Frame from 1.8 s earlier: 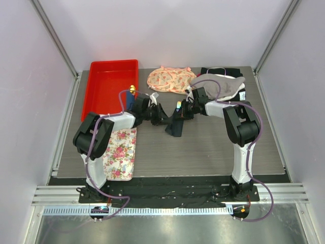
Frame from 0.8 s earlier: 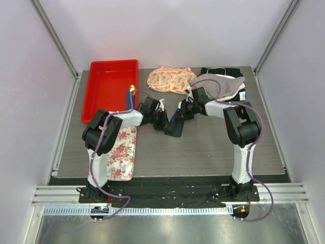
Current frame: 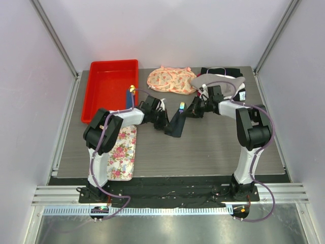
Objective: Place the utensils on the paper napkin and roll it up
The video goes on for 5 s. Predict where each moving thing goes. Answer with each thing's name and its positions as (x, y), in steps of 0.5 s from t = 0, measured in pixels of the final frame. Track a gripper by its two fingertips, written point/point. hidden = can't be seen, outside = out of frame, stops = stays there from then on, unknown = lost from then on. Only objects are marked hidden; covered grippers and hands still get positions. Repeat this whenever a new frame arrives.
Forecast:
robot's left gripper: (172, 130)/(172, 130) (172, 131)/(172, 131) (172, 130)/(172, 130) (174, 127)/(174, 127) (183, 124)/(183, 124) (183, 130)/(183, 130) (181, 130)/(181, 130) (180, 130)/(180, 130) (180, 130)/(180, 130) (182, 130)/(182, 130) (184, 129)/(184, 129)
robot's right gripper: (182, 115)/(183, 116) (181, 121)/(181, 122) (179, 125)/(179, 126) (179, 126)/(179, 126) (179, 126)/(179, 126) (179, 126)/(179, 126) (179, 124)/(180, 124) (184, 114)/(184, 114) (183, 118)/(183, 118) stops

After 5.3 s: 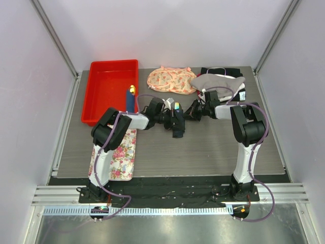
robot's left gripper: (185, 129)/(185, 129) (186, 130)/(186, 130) (187, 131)/(187, 131) (186, 131)/(191, 128) (186, 131)/(191, 129) (184, 132)/(189, 131) (181, 132)/(183, 130) (182, 135)/(183, 134) (182, 135)/(183, 134) (181, 135)/(182, 134) (176, 131)/(178, 130)
robot's right gripper: (182, 118)/(182, 118) (181, 118)/(182, 118) (181, 118)/(182, 118) (188, 113)/(195, 118) (186, 122)/(192, 125) (188, 129)/(188, 129) (188, 129)/(188, 129) (188, 128)/(189, 129) (183, 122)/(189, 126) (185, 128)/(185, 128) (186, 128)/(186, 128)

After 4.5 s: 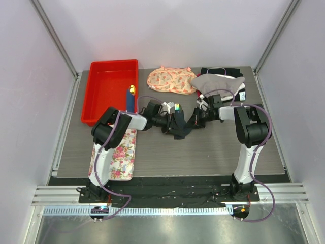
robot's left gripper: (181, 135)/(182, 134) (176, 131)/(178, 129) (183, 132)/(183, 131) (183, 133)/(183, 133) (183, 134)/(183, 134) (182, 134)/(182, 134) (182, 133)/(182, 133) (172, 127)/(178, 125) (146, 108)/(159, 108) (141, 108)/(153, 107) (145, 111)/(155, 110)
robot's right gripper: (185, 128)/(185, 128) (186, 128)/(186, 128) (186, 128)/(186, 128) (185, 123)/(191, 126) (182, 118)/(188, 120) (178, 118)/(184, 120) (181, 120)/(181, 120) (183, 120)/(183, 120) (183, 123)/(183, 123) (183, 120)/(184, 120) (183, 117)/(183, 117)

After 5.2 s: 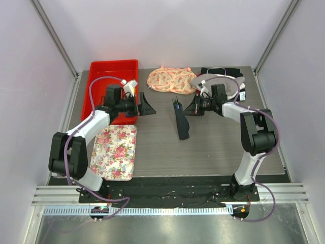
dark napkin with utensils: (181, 120) (180, 114) (170, 114) (167, 112) (165, 112) (165, 112) (165, 113) (160, 107) (158, 108) (157, 109) (156, 111)
robot's left gripper: (145, 113)/(156, 112) (148, 115)/(156, 118) (159, 109)/(163, 118) (164, 106)/(167, 116) (166, 106)/(168, 114) (167, 107)/(168, 110) (167, 108)/(167, 108) (161, 100)/(161, 100) (159, 100)/(159, 100) (160, 103)/(160, 103) (162, 107)/(162, 107)
robot's right gripper: (183, 114)/(183, 114) (181, 108)/(181, 108) (171, 108)/(171, 108) (167, 106)/(167, 106) (166, 104)/(166, 104) (165, 105)/(165, 105) (168, 97)/(168, 98) (175, 102)/(178, 100) (174, 111)/(174, 111) (170, 115)/(170, 115) (160, 123)/(160, 123)

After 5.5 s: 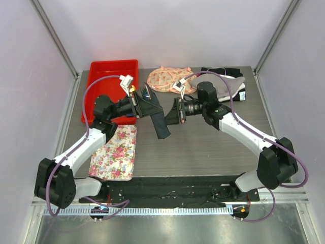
dark napkin with utensils: (156, 112) (158, 110) (157, 109) (156, 108) (157, 103) (157, 98) (157, 93) stops
robot's left gripper: (162, 108)/(162, 108) (159, 104)/(159, 104) (158, 103)/(158, 103) (159, 103)/(159, 103) (161, 102)/(161, 102) (161, 102)/(162, 101) (157, 100)/(159, 98) (161, 99)/(162, 96) stops
robot's right gripper: (161, 123)/(162, 122) (180, 106)/(183, 102) (165, 115)/(171, 111) (158, 120)/(165, 116) (156, 122)/(157, 120) (155, 121)/(155, 120) (154, 110)/(155, 109) (154, 107)/(154, 106) (154, 107)/(155, 106) (155, 111)/(158, 108) (166, 107)/(168, 105)

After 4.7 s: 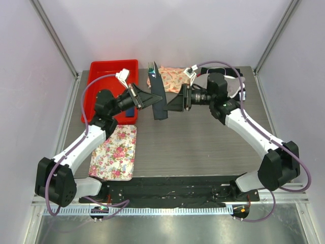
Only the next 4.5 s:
dark napkin with utensils: (158, 93) (158, 93) (159, 95) (156, 97) (150, 94) (142, 90) (127, 89) (119, 93) (120, 98) (121, 100)
robot's left gripper: (161, 97)/(161, 97) (161, 97)/(161, 97) (161, 100)/(161, 100) (161, 104)/(161, 104) (161, 105)/(161, 104) (145, 93)/(145, 93) (123, 93)/(123, 93) (120, 98)/(121, 98) (122, 103)/(122, 103) (124, 102)/(124, 102)
robot's right gripper: (164, 108)/(166, 106) (164, 109)/(165, 109) (165, 105)/(167, 103) (164, 100)/(166, 99) (164, 99)/(165, 98) (170, 94)/(174, 93) (171, 97)/(175, 96) (170, 99)/(175, 98) stops

